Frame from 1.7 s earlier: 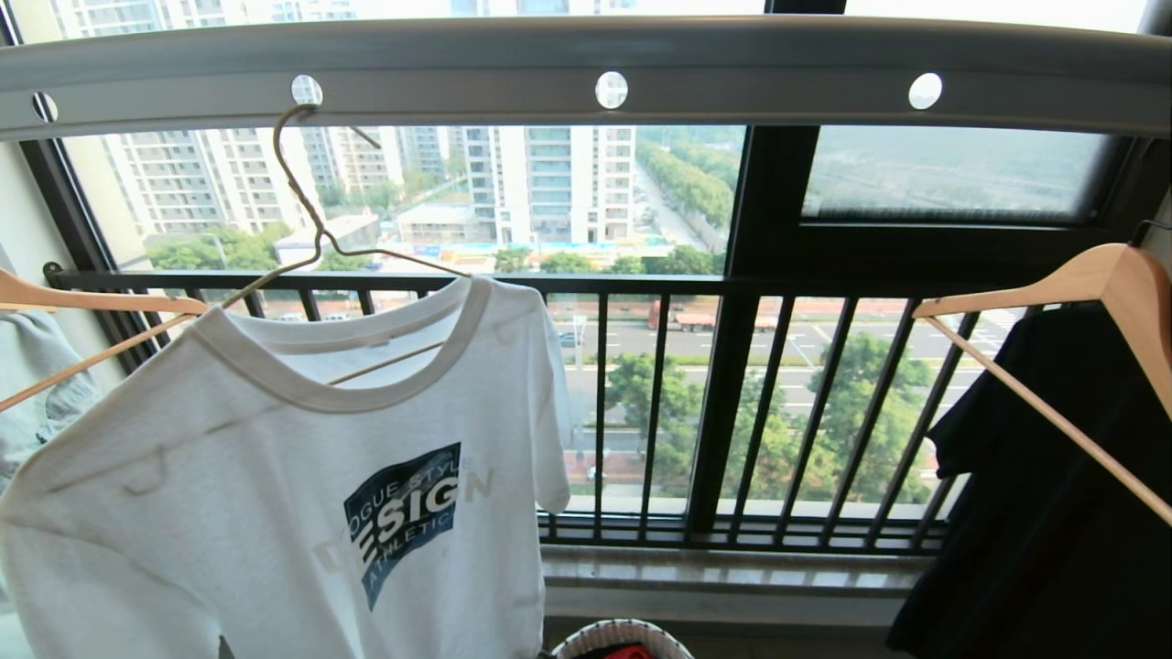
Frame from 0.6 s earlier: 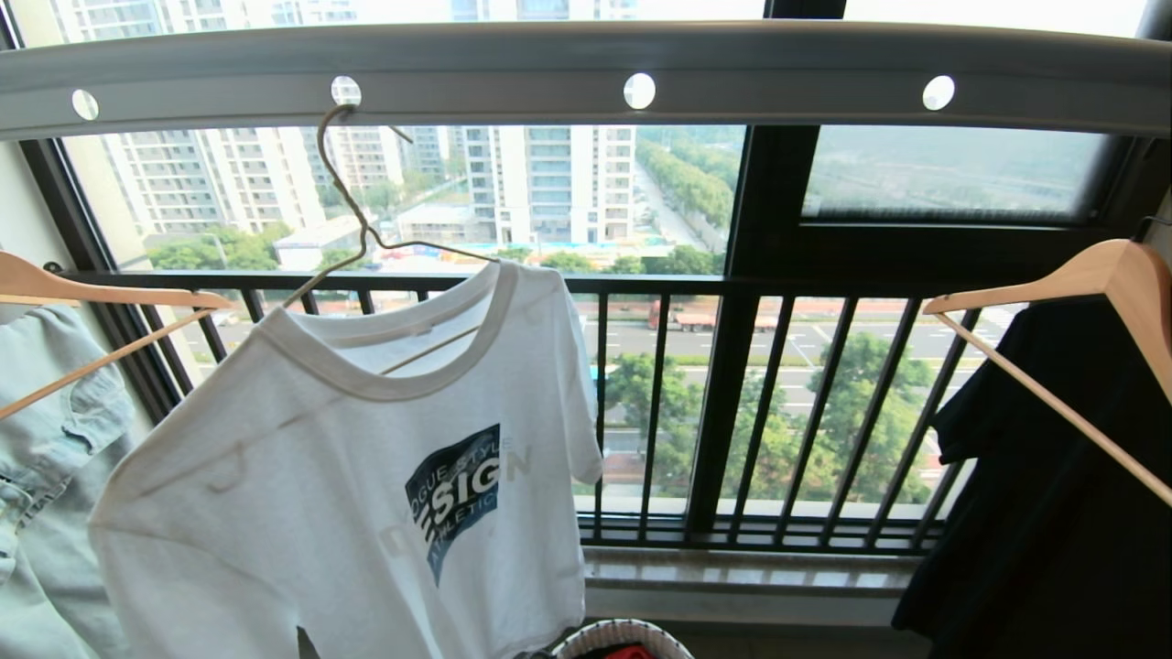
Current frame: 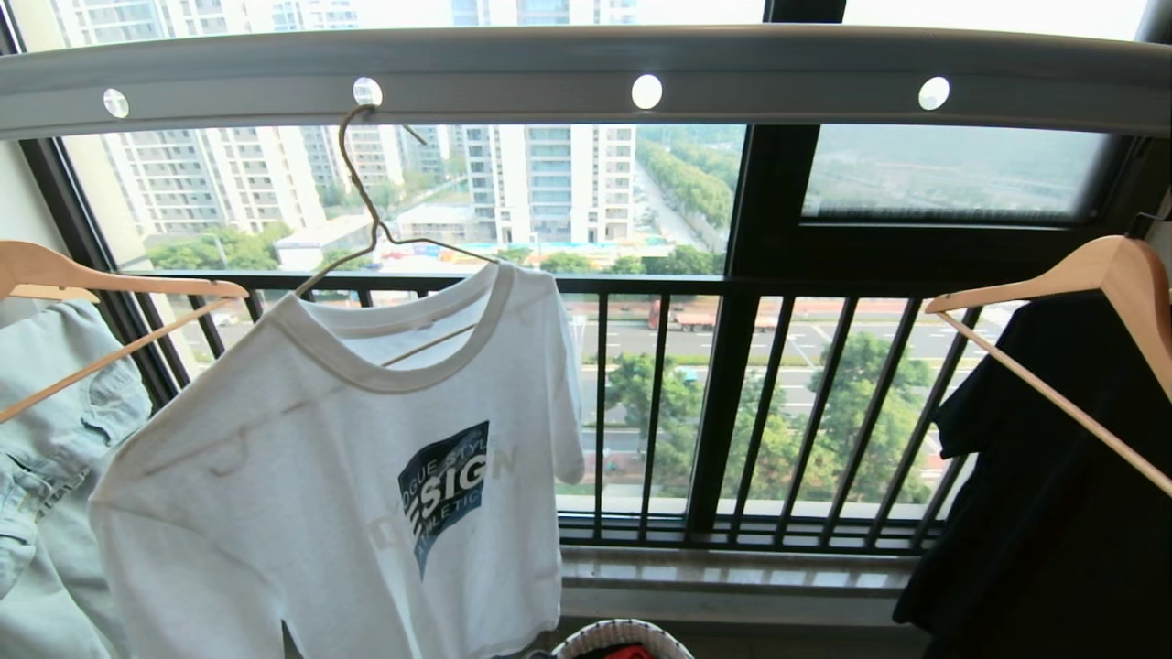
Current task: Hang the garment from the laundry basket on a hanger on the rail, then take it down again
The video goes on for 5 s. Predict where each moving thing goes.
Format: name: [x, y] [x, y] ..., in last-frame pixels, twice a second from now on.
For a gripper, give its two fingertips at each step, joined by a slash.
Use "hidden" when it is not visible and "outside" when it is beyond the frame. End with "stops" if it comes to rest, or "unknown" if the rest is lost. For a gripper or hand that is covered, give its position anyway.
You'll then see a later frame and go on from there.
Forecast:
white printed T-shirt: [357, 481] [340, 484] [320, 487] [302, 490] [333, 487] [361, 481] [355, 480] [333, 483] [320, 483] [309, 482] [292, 473]
thin wire hanger: [361, 320] [343, 325] [322, 329] [304, 335] [331, 331] [356, 327] [351, 324] [333, 330] [316, 328] [299, 324] [272, 312]
robot's left gripper: outside outside [21, 247]/[25, 248] [181, 230]/[222, 244] [231, 245]/[307, 267] [289, 244]/[371, 262] [325, 236]/[408, 251] [332, 244]/[411, 259] [363, 254]/[377, 257] [354, 243]/[359, 244] [334, 221]/[339, 222]

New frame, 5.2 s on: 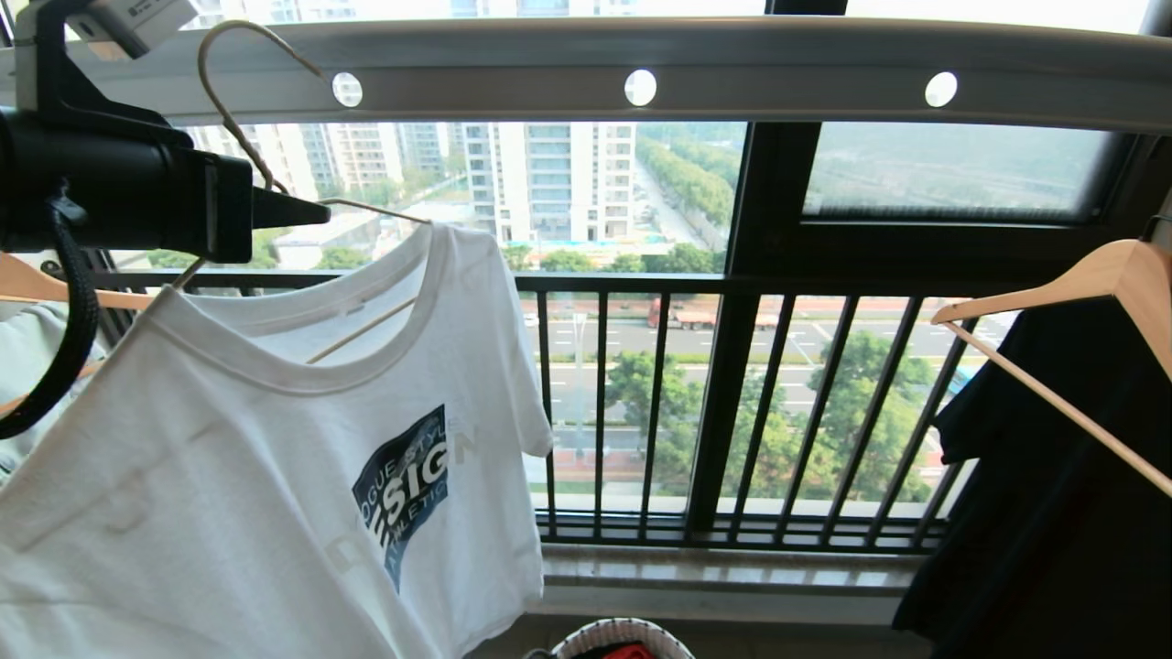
white printed T-shirt: [284, 469] [282, 484] [339, 539] [436, 571] [501, 565] [523, 556] [542, 562] [566, 555] [571, 553] stops
thin wire hanger: [260, 306] [257, 324] [325, 406] [422, 459] [475, 470] [508, 459] [533, 476] [557, 473] [563, 474] [564, 471] [564, 463]
robot's left gripper: [321, 207]/[326, 208] [323, 217]/[329, 218] [393, 282]/[400, 284] [470, 338]/[477, 340] [501, 364]/[507, 366] [545, 370]/[551, 372] [559, 398]/[564, 400] [580, 400]/[586, 402] [586, 401]/[592, 402] stops
robot's right gripper: outside outside outside outside outside [958, 296]/[959, 296] [792, 351]/[793, 351] [730, 392]/[731, 392] [703, 409]/[713, 408] [654, 412]/[708, 407] [630, 422]/[702, 414]

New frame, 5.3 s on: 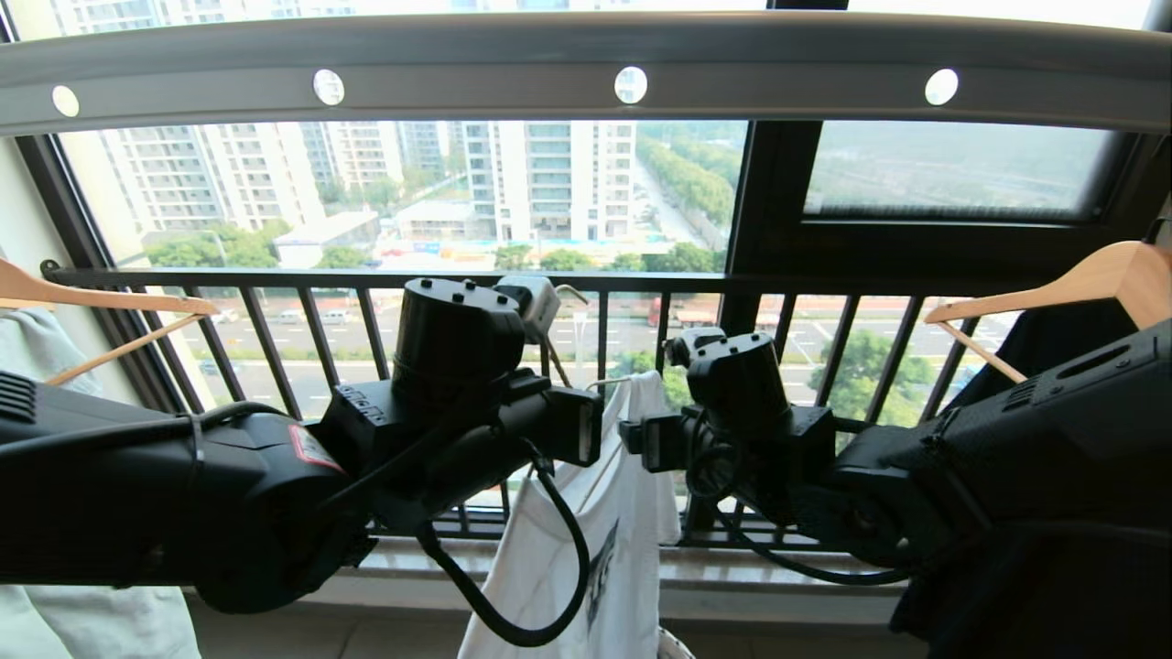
white printed T-shirt: [577, 544] [571, 540] [573, 540] [580, 536] [588, 533] [604, 536] [614, 538] [609, 558] [628, 579] [643, 594] [643, 603]
thin wire hanger: [564, 459] [562, 454] [562, 454] [567, 456] [572, 458] [573, 458] [578, 445] [582, 420] [583, 410] [586, 403] [578, 411]
robot's left gripper: [587, 390]/[592, 391] [585, 385]/[591, 386] [585, 386]/[591, 387] [580, 392]/[585, 393] [583, 387]/[588, 388] [591, 424]/[597, 426] [590, 412]/[596, 413] [590, 373]/[596, 374] [593, 374]/[598, 374] [585, 341]/[590, 341] [579, 374]/[584, 375]
robot's right gripper: [624, 421]/[701, 413] [623, 404]/[703, 398] [646, 400]/[691, 397] [686, 378]/[687, 378] [707, 375]/[709, 375] [722, 365]/[723, 365] [728, 370]/[730, 370] [699, 394]/[700, 394] [674, 404]/[675, 404] [662, 435]/[663, 435] [660, 463]/[662, 463]

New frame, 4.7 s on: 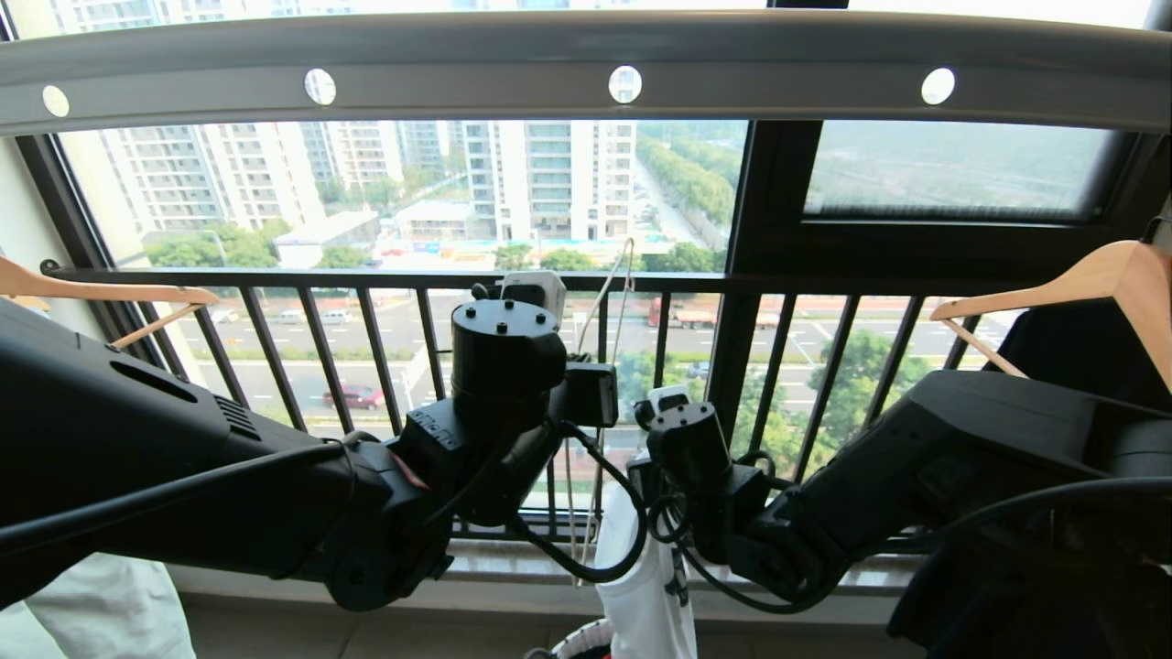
white printed T-shirt: [645, 600] [642, 605] [639, 610] [636, 613] [632, 611] [623, 622] [614, 633] [608, 641] stops
thin wire hanger: [588, 399] [570, 422] [552, 444] [539, 457] [535, 450] [529, 454] [522, 459] [508, 480] [452, 549] [380, 590] [309, 592]
robot's left gripper: [584, 354]/[590, 354] [562, 381]/[567, 382] [544, 404]/[550, 405] [541, 403]/[545, 404] [536, 393]/[541, 393] [532, 387]/[537, 388] [530, 383]/[535, 383] [520, 416]/[525, 417] [486, 481]/[491, 483] [389, 564]/[395, 566] [314, 597]/[321, 599]
robot's right gripper: [661, 449]/[662, 449] [658, 470]/[659, 469] [655, 488]/[656, 488] [638, 506]/[639, 505] [634, 501]/[635, 501] [631, 493]/[643, 483] [628, 511]/[663, 481] [681, 526]/[683, 524] [759, 537]/[760, 536] [858, 557]/[859, 556] [926, 546]/[928, 545]

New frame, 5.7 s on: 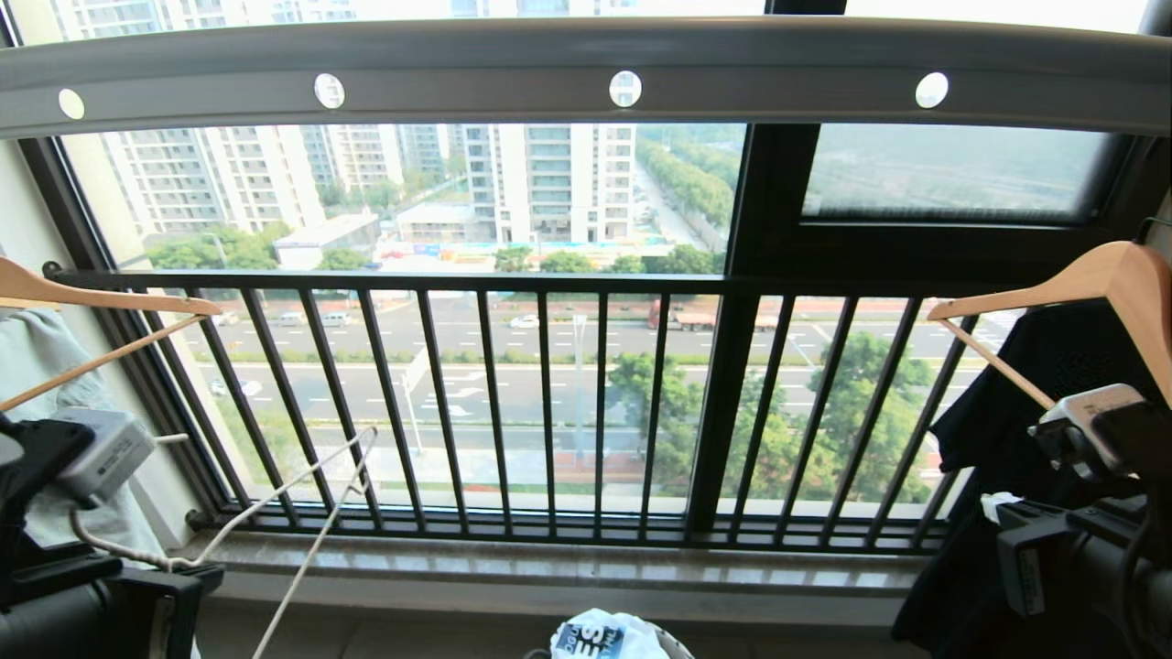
thin wire hanger: [216, 595] [104, 520] [112, 465] [172, 423] [203, 383] [236, 348] [292, 327] [318, 319] [332, 311] [347, 304] [355, 301]
robot's left gripper: [209, 569]/[217, 570] [86, 484]/[96, 483] [95, 436]/[105, 435] [192, 373]/[199, 373] [205, 316]/[211, 317] [282, 242]/[289, 242] [332, 235]/[338, 236] [354, 242]/[359, 243] [366, 218]/[372, 219] [382, 225]/[387, 226] [391, 231]/[397, 232]
robot's right gripper: [1002, 505]/[1004, 504] [997, 503]/[999, 502] [966, 504]/[968, 504] [921, 480]/[923, 479] [839, 450]/[841, 449] [803, 451]/[804, 450] stops

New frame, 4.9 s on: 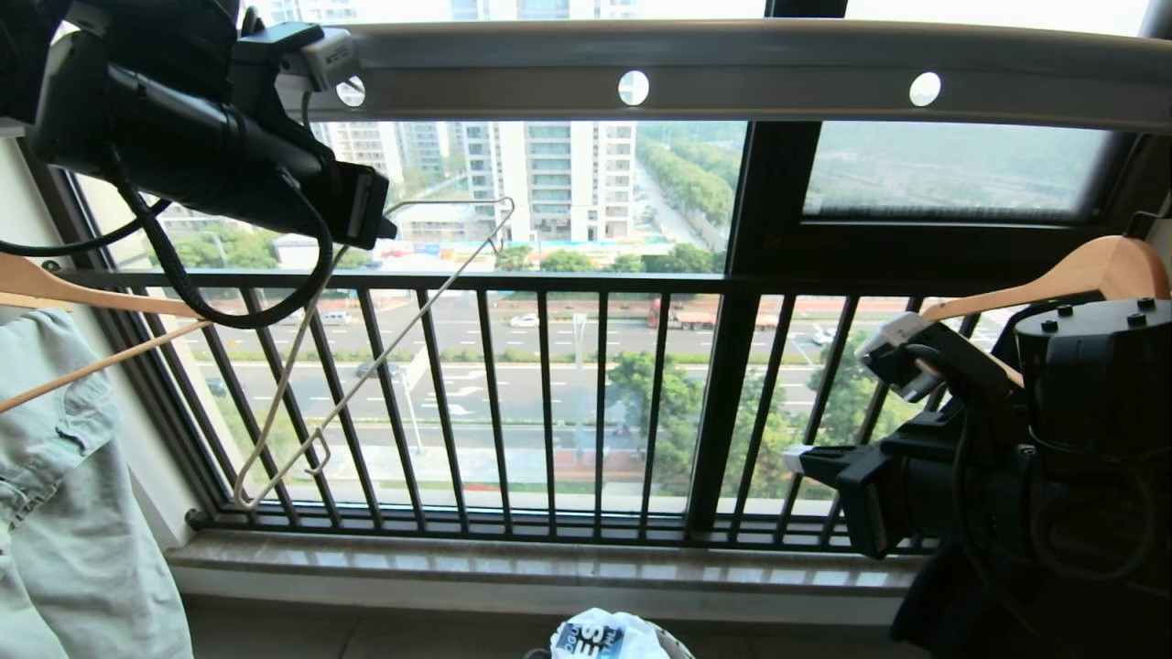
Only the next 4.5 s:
thin wire hanger: [357, 298] [351, 308] [344, 318] [340, 321] [333, 329] [319, 337] [362, 316] [329, 334] stops
robot's left gripper: [390, 228]/[396, 229] [391, 238]/[397, 239] [380, 250]/[385, 251] [377, 251]/[382, 252] [360, 246]/[399, 254] [339, 238]/[417, 253] [279, 245]/[380, 266] [165, 299]/[209, 308] outside outside
robot's right gripper: [795, 455]/[797, 454] [793, 450]/[795, 449] [793, 450]/[795, 449] [793, 450]/[795, 449] [793, 451]/[795, 450] [793, 451]/[795, 450] [793, 452]/[795, 451] [823, 454]/[825, 453] [1020, 436]/[1022, 435] outside

